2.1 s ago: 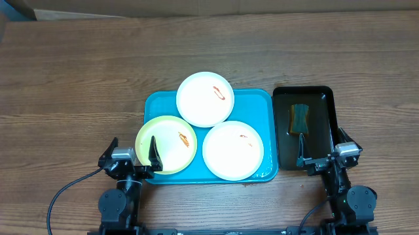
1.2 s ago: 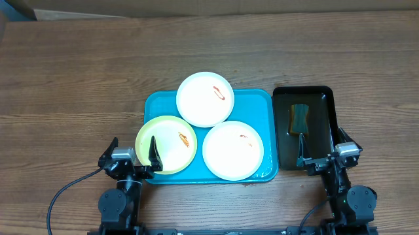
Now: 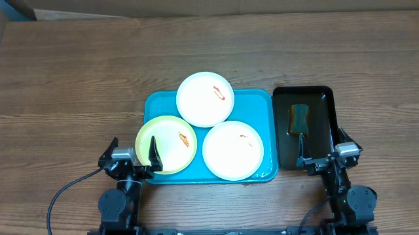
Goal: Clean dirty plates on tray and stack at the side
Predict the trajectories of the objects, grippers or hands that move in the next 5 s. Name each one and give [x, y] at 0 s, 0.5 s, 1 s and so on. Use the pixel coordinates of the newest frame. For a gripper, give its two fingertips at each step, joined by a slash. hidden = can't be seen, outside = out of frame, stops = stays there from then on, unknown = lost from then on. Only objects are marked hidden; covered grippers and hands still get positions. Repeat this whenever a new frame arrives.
robot's left gripper: [118, 139]/[152, 137] [117, 135]/[152, 134] [111, 132]/[149, 131] [141, 101]/[173, 100] [186, 128]/[203, 126] [201, 149]/[218, 149] [193, 147]/[212, 148] [201, 151]/[205, 151] [188, 141]/[195, 140] [192, 154]/[204, 152] [199, 158]/[208, 157]
robot's right gripper: [302, 134]/[338, 129] [302, 134]/[338, 129] [302, 134]/[338, 129] [302, 134]/[338, 129] [302, 134]/[338, 129] [302, 134]/[337, 129] [315, 116]/[352, 119] [293, 104]/[325, 110] [288, 106]/[319, 112] [292, 97]/[322, 107] [291, 106]/[319, 116]

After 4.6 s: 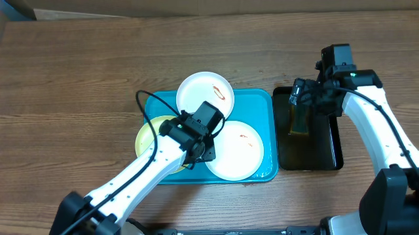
green and yellow sponge: [299, 119] [299, 119] [299, 119] [302, 127] [304, 134] stops
robot's left gripper: [192, 154]/[206, 152] [199, 158]/[208, 157] stops
robot's right gripper: [293, 97]/[322, 107] [291, 108]/[318, 118] [291, 114]/[316, 123] [301, 132]/[306, 134] [295, 132]/[315, 138] [292, 123]/[308, 128] [292, 122]/[308, 127] [294, 130]/[310, 134] [296, 134]/[309, 138] stops

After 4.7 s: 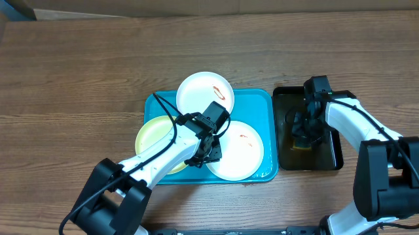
green and yellow sponge: [302, 135] [302, 135] [302, 135] [302, 135] [302, 134] [301, 136] [306, 126] [306, 123] [303, 129] [280, 130] [261, 132]
robot's left gripper: [199, 159]/[211, 157] [202, 158]/[210, 157] [203, 157]/[211, 156] [203, 157]/[211, 156] [204, 157]/[211, 156] [204, 157]/[211, 156] [207, 153]/[208, 153] stops
robot's right gripper: [297, 136]/[307, 139] [297, 136]/[307, 139] [298, 136]/[306, 138] [298, 136]/[306, 138] [295, 133]/[309, 138] [301, 133]/[301, 133] [308, 119]/[308, 119] [308, 121]/[308, 121] [307, 123]/[307, 123] [288, 125]/[288, 125] [254, 131]/[254, 131]

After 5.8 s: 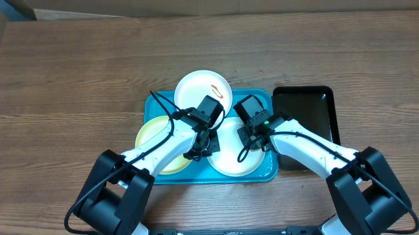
green and yellow sponge: [253, 138] [252, 140] [252, 140] [252, 139] [250, 139] [246, 140] [248, 136] [277, 117] [301, 121] [301, 125] [301, 125]
robot's right gripper: [254, 134]/[255, 134] [251, 134]/[254, 133] [245, 137]/[257, 132] [253, 135]/[253, 135] [250, 134]/[250, 134] [244, 138]/[244, 138] [242, 145]/[242, 145] [286, 113]/[286, 113] [294, 125]/[305, 127] [302, 97]/[322, 102] [310, 95]/[336, 105]

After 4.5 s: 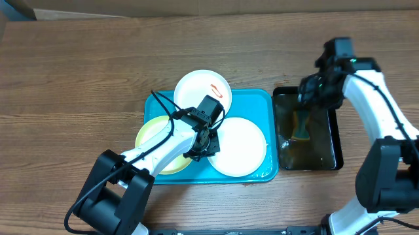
white plate with small stain: [236, 147] [236, 147] [236, 142] [235, 135] [234, 129] [248, 111] [265, 91] [294, 104] [315, 113] [316, 117] [307, 118]
robot's left gripper: [203, 152]/[208, 151] [203, 152]/[209, 151] [206, 152]/[206, 152] [206, 136]/[206, 136] [205, 126]/[205, 126] [208, 110]/[208, 110] [235, 89]/[235, 89] [261, 97]/[262, 97] [291, 105]/[292, 106] [295, 104]/[295, 104] [285, 102]/[285, 102]
robot's right gripper: [302, 97]/[322, 102] [310, 95]/[336, 105] [311, 93]/[337, 103] [311, 92]/[337, 103] [315, 88]/[340, 100] [340, 86]/[365, 105] [356, 90]/[382, 111] stops

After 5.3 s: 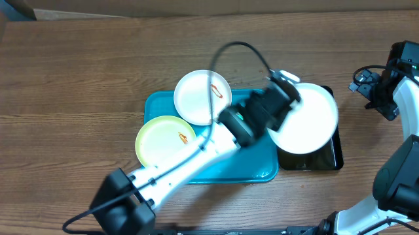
white plate with small stain: [302, 118] [187, 90] [104, 85] [101, 99] stops
white plate with red loop stain: [203, 97] [203, 97] [203, 97] [203, 97] [203, 97] [203, 97] [203, 97] [203, 97] [203, 97] [203, 97] [216, 101]
robot's left gripper: [272, 101]/[272, 101] [156, 78]/[156, 78] [72, 104]/[72, 104] [80, 119]/[82, 117] [93, 113]/[102, 100] [149, 95]/[159, 90] [170, 100]/[180, 97] [172, 105]/[178, 104] [175, 106]/[178, 105] [175, 107]/[178, 106] [188, 110]/[192, 109]

